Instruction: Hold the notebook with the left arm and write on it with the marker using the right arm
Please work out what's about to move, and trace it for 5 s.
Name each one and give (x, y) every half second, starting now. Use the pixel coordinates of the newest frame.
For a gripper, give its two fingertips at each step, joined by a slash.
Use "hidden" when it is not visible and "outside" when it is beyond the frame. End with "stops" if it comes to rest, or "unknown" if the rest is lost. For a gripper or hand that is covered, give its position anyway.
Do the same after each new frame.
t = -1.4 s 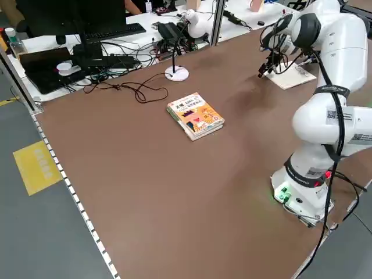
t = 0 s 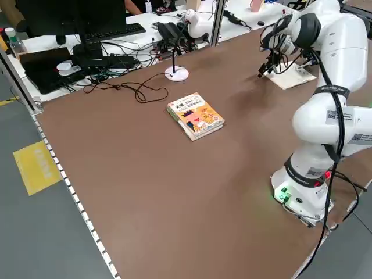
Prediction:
marker pen: (307, 63) (307, 63) (306, 62) (306, 61) (307, 59) (308, 57) (309, 55) (309, 53) stops
left gripper: (260, 77)/(270, 73) (260, 77)/(270, 73) (260, 77)/(270, 73) (260, 77)/(270, 73) (260, 77)/(270, 73) (260, 77)/(270, 72) (259, 76)/(269, 71) (259, 75)/(269, 70) (257, 69)/(268, 65) (254, 56)/(266, 53) (251, 45)/(263, 42)
right gripper: (307, 62)/(312, 65) (307, 61)/(311, 64) (307, 60)/(311, 63) (307, 59)/(311, 62) (307, 57)/(312, 60) (308, 55)/(312, 58) (308, 54)/(313, 56) (309, 52)/(314, 54) (310, 51)/(315, 51) (310, 51)/(318, 47) (313, 48)/(322, 44)

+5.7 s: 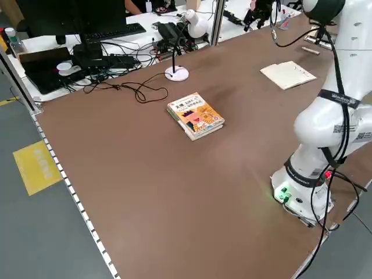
left gripper: (246, 30)/(259, 27) (239, 28)/(253, 26) (234, 23)/(251, 21) (228, 20)/(246, 18) (218, 23)/(236, 21) (207, 25)/(227, 23) (209, 20)/(229, 18) (211, 15)/(231, 14) (212, 11)/(233, 9) (214, 8)/(234, 5) (214, 7)/(235, 5)
right gripper: (317, 44)/(328, 40) (316, 44)/(328, 40) (312, 35)/(326, 30) (309, 28)/(324, 23) outside outside outside outside outside outside outside

